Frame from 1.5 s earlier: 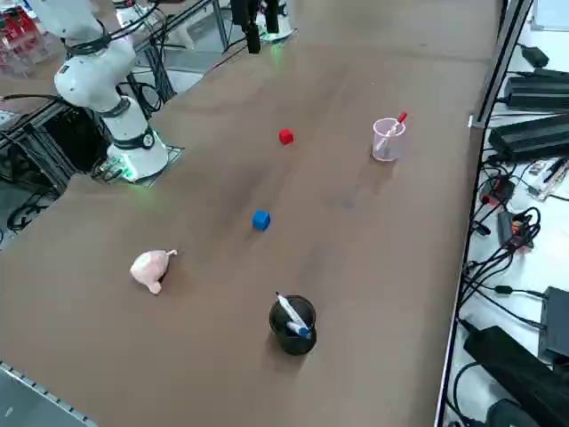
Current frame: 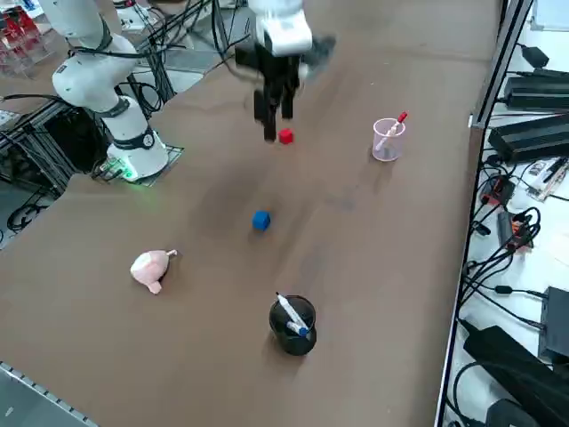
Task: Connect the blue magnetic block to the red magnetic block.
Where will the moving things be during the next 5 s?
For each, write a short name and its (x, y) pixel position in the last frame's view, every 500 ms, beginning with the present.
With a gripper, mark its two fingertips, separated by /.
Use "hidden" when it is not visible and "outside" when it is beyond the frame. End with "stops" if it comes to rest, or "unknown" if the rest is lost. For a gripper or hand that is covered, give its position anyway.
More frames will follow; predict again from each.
blue magnetic block: (260, 221) (260, 221) (260, 221) (260, 221) (260, 221) (260, 221) (261, 222) (274, 202) (287, 183) (300, 164) (301, 179)
gripper: (270, 139)/(288, 119) (270, 187)/(285, 165) (268, 211)/(281, 189) (264, 224)/(276, 201) (258, 228)/(271, 205) (256, 231)/(268, 210) (259, 229)/(266, 215) (272, 217)/(278, 206) (291, 183)/(295, 172) (300, 170)/(303, 160) (302, 185)/(305, 175)

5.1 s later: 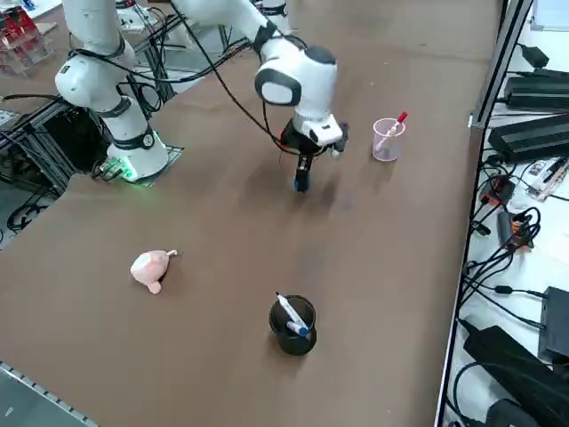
red magnetic block: (285, 136) (285, 136) (285, 136) (285, 136) (285, 136) (285, 136) (285, 136) (285, 136) (285, 136) (291, 135) (297, 135)
gripper: (301, 189)/(305, 179) (299, 194)/(303, 185) (297, 197)/(304, 181) (300, 176)/(308, 158) (303, 135)/(315, 119) (296, 124)/(313, 112) (283, 130)/(302, 121) (277, 138)/(297, 129) (273, 141)/(293, 133) (278, 142)/(289, 137) (283, 140)/(295, 136)

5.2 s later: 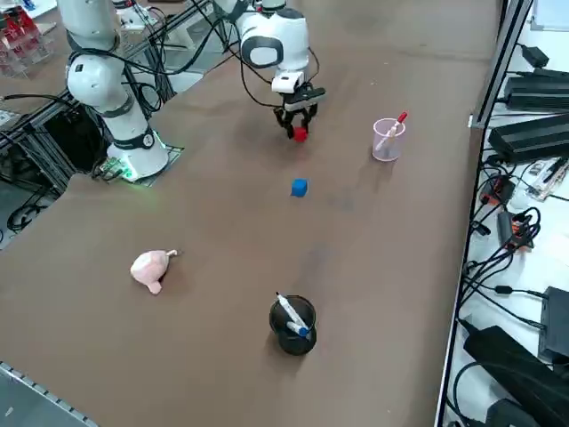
red magnetic block: (300, 134) (308, 147) (312, 159) (313, 170) (311, 174) (310, 176) stops
gripper: (292, 138)/(304, 134) (303, 148)/(317, 146) (308, 162)/(322, 162) (308, 170)/(322, 172) (306, 174)/(320, 176) (304, 176)/(317, 179) (302, 177)/(316, 179) (302, 178)/(316, 181) (300, 179)/(315, 182) (294, 173)/(320, 179) (305, 148)/(336, 153)

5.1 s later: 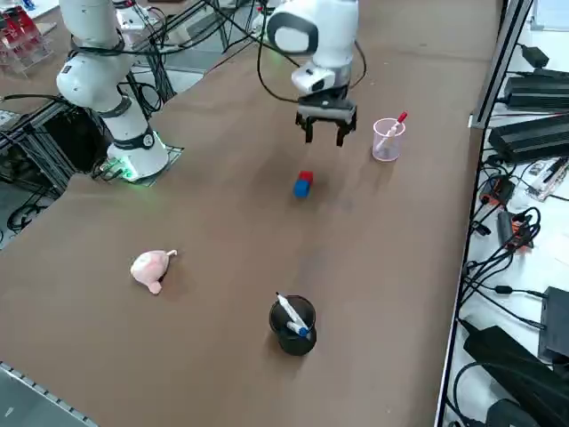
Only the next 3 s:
gripper: (308, 141)/(340, 145) (313, 121)/(346, 118) (314, 109)/(345, 97) (301, 98)/(327, 80) (286, 70)/(312, 50) (263, 40)/(286, 21) (248, 35)/(268, 16)

